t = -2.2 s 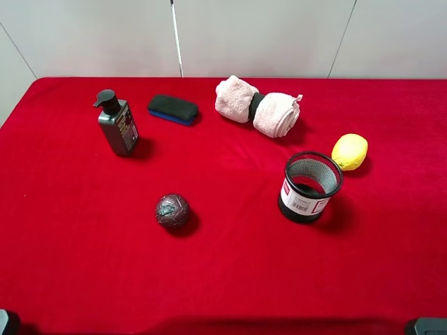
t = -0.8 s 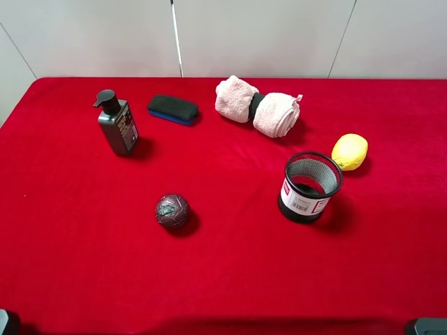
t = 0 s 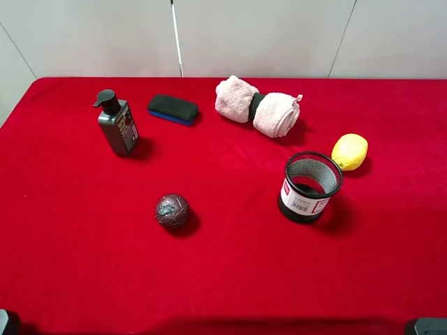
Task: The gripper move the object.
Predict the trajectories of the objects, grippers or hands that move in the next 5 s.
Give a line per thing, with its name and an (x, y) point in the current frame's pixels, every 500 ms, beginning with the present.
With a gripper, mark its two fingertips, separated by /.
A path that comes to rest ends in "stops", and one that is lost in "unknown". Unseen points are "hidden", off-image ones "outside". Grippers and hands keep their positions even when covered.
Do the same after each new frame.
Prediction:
black robot gripper: outside outside outside outside outside outside outside (390, 50)/(388, 36) (363, 37)/(359, 24) (340, 45)/(335, 35) (307, 50)/(302, 41)

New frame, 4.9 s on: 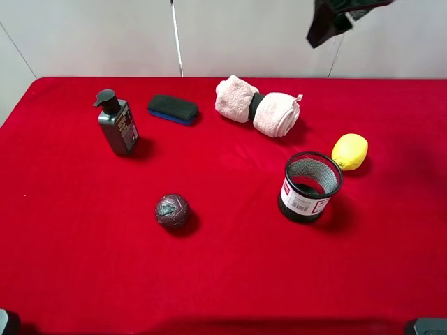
rolled pink towel with black band: (258, 107) (258, 107) (258, 107) (258, 108) (256, 111) (256, 112) (256, 113) (254, 112) (252, 111) (263, 89) (298, 73)
black robot gripper: (314, 47)/(309, 38) (285, 57)/(282, 49) (266, 81)/(269, 69) (262, 103)/(271, 86) (255, 122)/(266, 104) (255, 125)/(264, 109) (256, 126)/(263, 112) (254, 125)/(261, 111) (251, 124)/(258, 110) (263, 102)/(269, 89) (297, 86)/(303, 73)

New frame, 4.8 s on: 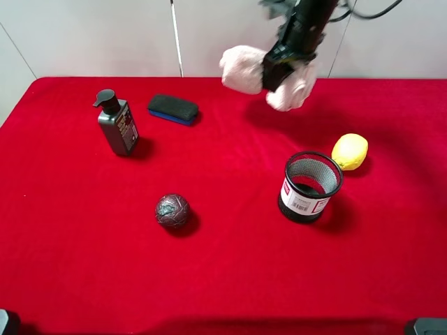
rolled pink towel with black band: (268, 77) (330, 67) (397, 84) (422, 106) (434, 128) (442, 136) (444, 126) (428, 128) (413, 130) (404, 131) (404, 133)
black robot gripper: (269, 91)/(275, 77) (327, 81)/(332, 68) (396, 99)/(400, 85) (421, 122)/(426, 106) (433, 145)/(439, 129) (438, 153)/(446, 137) (437, 143)/(446, 128) (420, 144)/(432, 129) (403, 145)/(416, 130) (394, 145)/(408, 131) (393, 147)/(407, 133)

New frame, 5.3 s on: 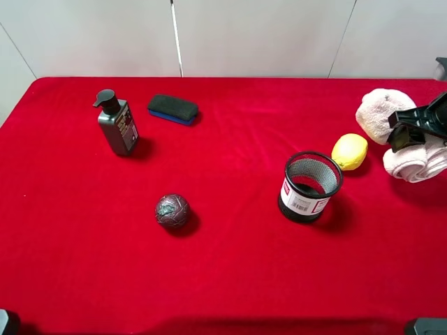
rolled pink towel with black band: (402, 136) (400, 142) (399, 143) (399, 145) (398, 148) (398, 152) stops
black robot gripper: (391, 150)/(406, 135) (388, 155)/(403, 140) (388, 157)/(403, 142) (388, 158)/(402, 143) (383, 158)/(405, 143) (378, 158)/(407, 143) (380, 154)/(410, 139) (393, 138)/(420, 125) (417, 121)/(437, 108) (446, 109)/(446, 98) outside

